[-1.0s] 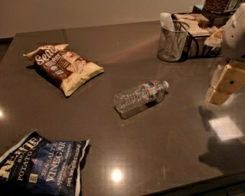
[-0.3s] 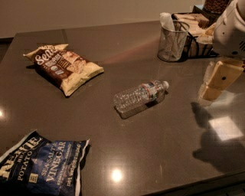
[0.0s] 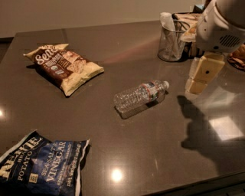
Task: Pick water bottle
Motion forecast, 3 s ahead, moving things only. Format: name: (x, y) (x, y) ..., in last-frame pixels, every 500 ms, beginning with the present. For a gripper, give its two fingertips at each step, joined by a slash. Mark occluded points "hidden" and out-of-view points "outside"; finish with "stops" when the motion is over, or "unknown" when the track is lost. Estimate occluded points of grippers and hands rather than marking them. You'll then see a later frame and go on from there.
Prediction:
clear plastic water bottle: (140, 95) (140, 95) (140, 95) (140, 95) (140, 95) (140, 91) (138, 80)
robot gripper: (190, 98)/(181, 39) (172, 96)/(160, 46) (160, 102)/(143, 59) (156, 112)/(134, 69) (149, 115)/(129, 80) (142, 103)/(132, 83) (140, 91)/(132, 73)

